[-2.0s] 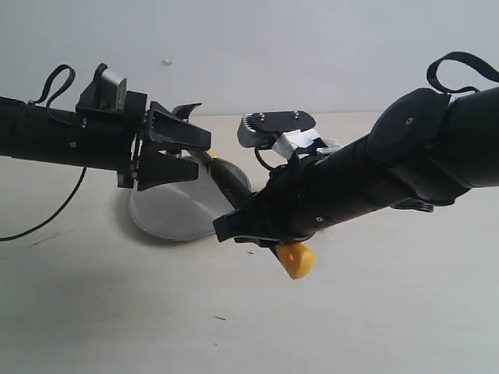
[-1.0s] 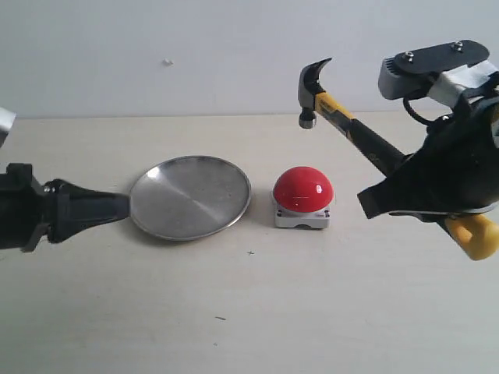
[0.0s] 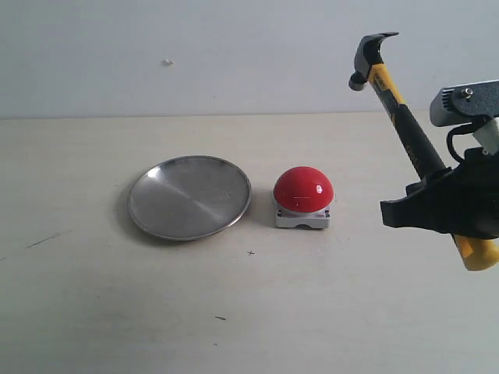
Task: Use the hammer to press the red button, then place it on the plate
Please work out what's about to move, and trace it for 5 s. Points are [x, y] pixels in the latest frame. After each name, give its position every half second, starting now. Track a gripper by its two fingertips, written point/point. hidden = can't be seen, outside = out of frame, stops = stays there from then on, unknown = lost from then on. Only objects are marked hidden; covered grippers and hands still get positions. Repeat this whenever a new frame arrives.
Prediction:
black and yellow claw hammer: [423, 153] [448, 136] [392, 176] [390, 170] [401, 178] [401, 181] [400, 191] [399, 189] [399, 192] [395, 173] [391, 170]
robot's right gripper: [408, 190]/[431, 186] [450, 184]/[474, 178] [377, 218]/[397, 215] [380, 213]/[400, 208] [391, 217]/[412, 212] [391, 221]/[412, 216] [392, 233]/[411, 227] [390, 231]/[410, 224] [391, 233]/[410, 226] [386, 213]/[406, 206] [386, 218]/[405, 211]

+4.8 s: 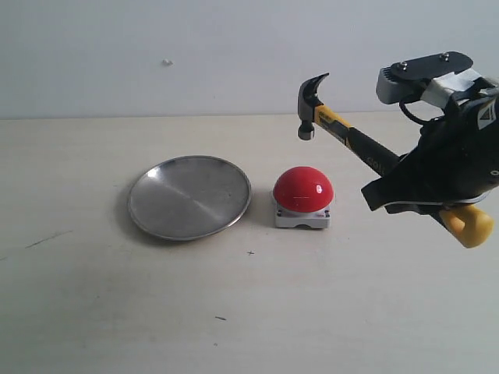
black and yellow claw hammer: [392, 161] [390, 183] [394, 118] [357, 175] [287, 97] [279, 115] [312, 126] [308, 145] [279, 168] [257, 163] [234, 157]
robot's right gripper: [385, 202]/[404, 195] [383, 223]/[402, 217] [383, 164]/[403, 159] [350, 215]/[368, 211] [268, 141]/[284, 145] [263, 158]/[280, 158] [306, 175]/[324, 173] [309, 176]/[327, 172] [275, 207]/[292, 204] [262, 130]/[280, 129] [210, 185]/[229, 188]

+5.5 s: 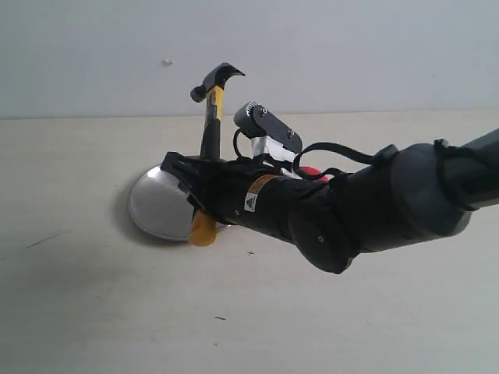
black and yellow claw hammer: [211, 152] [203, 162] [196, 171] [188, 181] [190, 190] [186, 191] [184, 191] [183, 192] [183, 193] stops
robot's right gripper: [182, 179]/[196, 187] [162, 197]/[175, 206] [144, 183]/[157, 192] [157, 198]/[169, 209] [154, 209]/[166, 220] [153, 208]/[165, 218] [153, 207]/[165, 217] [152, 211]/[164, 220] [153, 212]/[165, 222] [148, 209]/[173, 228] [153, 210]/[182, 228]

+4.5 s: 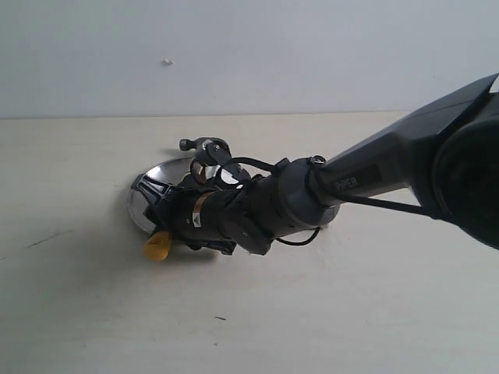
robot's right gripper: [148, 209]/[173, 228] [153, 210]/[182, 228] [170, 209]/[202, 224] [186, 167]/[205, 171] [284, 205]/[285, 205] [367, 207]/[368, 206] [425, 201]/[426, 201] outside outside outside outside

